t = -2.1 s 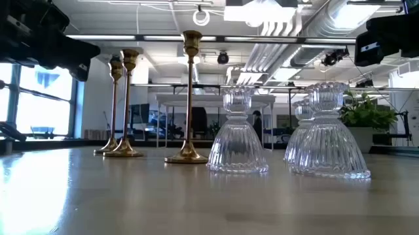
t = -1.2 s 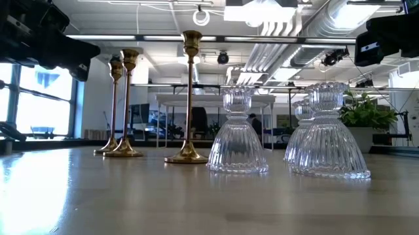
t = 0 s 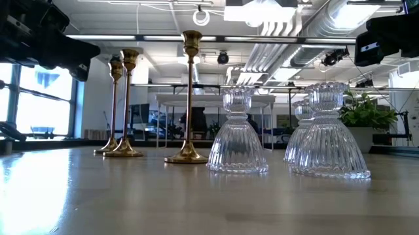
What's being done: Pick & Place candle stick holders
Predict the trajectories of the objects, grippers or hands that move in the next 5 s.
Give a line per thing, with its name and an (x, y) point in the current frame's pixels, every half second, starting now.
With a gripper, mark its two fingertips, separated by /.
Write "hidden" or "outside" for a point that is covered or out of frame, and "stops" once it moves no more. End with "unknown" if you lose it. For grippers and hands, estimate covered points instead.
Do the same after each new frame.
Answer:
robot's left gripper: (99, 56)/(98, 56) (99, 57)/(99, 57) (100, 57)/(100, 57) (100, 56)/(100, 55) (105, 44)/(94, 31) outside outside (89, 43)/(89, 36) (91, 78)/(92, 72) (98, 93)/(101, 88) (106, 102)/(108, 98)
robot's right gripper: (369, 26)/(368, 26) (367, 27)/(366, 27) (359, 27)/(358, 27) (349, 32)/(346, 34) (353, 17)/(337, 30) (355, 9)/(337, 25) (348, 12)/(335, 27) (353, 1)/(337, 18) outside/(339, 15) stops

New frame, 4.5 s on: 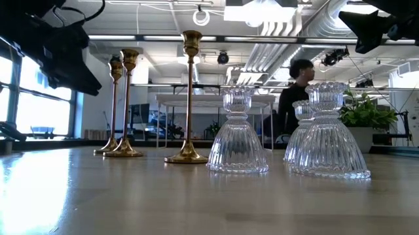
brass candlestick holder: (113, 108) (113, 108) (113, 108) (113, 108) (113, 108) (114, 105) (118, 78) (127, 25) (161, 15) (177, 38) (181, 61)
robot's left gripper: (98, 93)/(101, 88) (106, 102)/(108, 98) (109, 100)/(112, 97) (114, 95)/(117, 92) (121, 95)/(125, 93) (123, 98)/(123, 97) (128, 70)/(128, 70) (136, 8)/(137, 8) (172, 1)/(172, 1) (181, 35)/(181, 34) (187, 53)/(188, 53)
robot's right gripper: outside/(340, 14) outside/(339, 15) outside/(339, 15) outside/(339, 16) (357, 2)/(338, 21) (358, 1)/(339, 21) (358, 1)/(339, 21) (355, 4)/(337, 23) (353, 7)/(336, 26) (356, 8)/(337, 28) (357, 9)/(337, 29)

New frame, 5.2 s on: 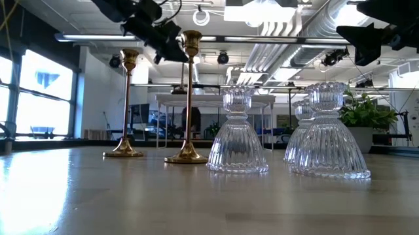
robot's left gripper: (188, 62)/(188, 62) (187, 68)/(187, 68) (185, 70)/(185, 70) (184, 71)/(185, 70) (183, 73)/(184, 72) (183, 73)/(184, 72) (181, 75)/(186, 71) (174, 70)/(180, 65) (158, 53)/(162, 46) (138, 25)/(135, 9) (123, 25)/(120, 7)
robot's right gripper: (357, 10)/(337, 30) (355, 12)/(336, 31) (354, 16)/(336, 34) (354, 17)/(336, 35) (354, 17)/(336, 35) (354, 19)/(336, 36) (354, 19)/(336, 37) (354, 21)/(336, 38) (354, 21)/(336, 38) (357, 19)/(337, 36) (358, 18)/(338, 36)

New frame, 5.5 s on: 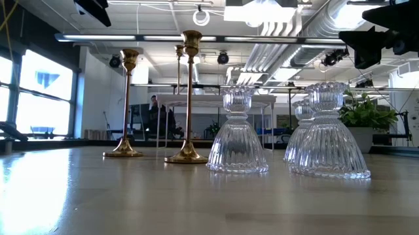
brass candlestick holder: (126, 104) (126, 104) (126, 104) (126, 104) (126, 104) (126, 104) (126, 104) (126, 104) (131, 91) (153, 30) (178, 33)
robot's left gripper: (110, 26)/(107, 8) (101, 37)/(99, 22) (109, 62)/(107, 55) (99, 83)/(100, 80) (108, 82)/(111, 84) (118, 85)/(122, 90) (131, 80)/(137, 83) (139, 88)/(141, 89) (142, 86)/(142, 86) (163, 14)/(163, 13) outside

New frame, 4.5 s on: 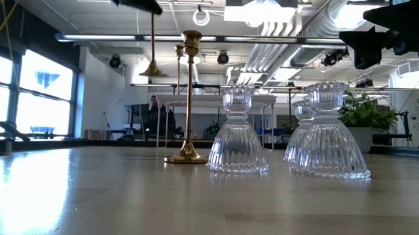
brass candlestick holder: (153, 30) (178, 33) (200, 36) (205, 45) (205, 53) (208, 47) (211, 42) (205, 51) (206, 60) (205, 63) (206, 67)
robot's left gripper: (163, 14)/(163, 13) outside (202, 24)/(203, 24) (208, 40)/(208, 40) (211, 44)/(211, 44) (211, 43)/(212, 43) (212, 36)/(212, 36) (209, 44)/(209, 44) (207, 50)/(207, 50) (206, 53)/(207, 53) (209, 64)/(210, 64)
robot's right gripper: (363, 18)/(340, 36) (362, 17)/(340, 35) (360, 19)/(339, 36) (356, 24)/(337, 40) (357, 24)/(337, 40) (357, 25)/(337, 41) (357, 27)/(337, 43) (375, 25)/(346, 41) (382, 21)/(350, 38) (382, 15)/(350, 31) (383, 19)/(351, 34)

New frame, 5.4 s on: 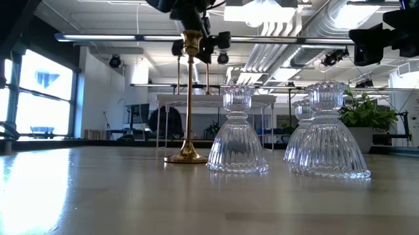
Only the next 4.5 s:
robot's left gripper: (208, 63)/(209, 63) (207, 67)/(208, 67) (207, 67)/(208, 67) (209, 66)/(211, 66) (210, 66)/(212, 66) (203, 66)/(214, 65) (205, 67)/(217, 66) (205, 63)/(217, 62) (207, 57)/(220, 57) (209, 23)/(221, 17)
robot's right gripper: (383, 20)/(350, 35) (384, 24)/(351, 38) (386, 26)/(352, 40) (387, 30)/(353, 43) (389, 29)/(354, 43) (389, 31)/(354, 45) (389, 31)/(354, 45) (392, 32)/(356, 47) (393, 32)/(356, 47) (393, 38)/(356, 52)

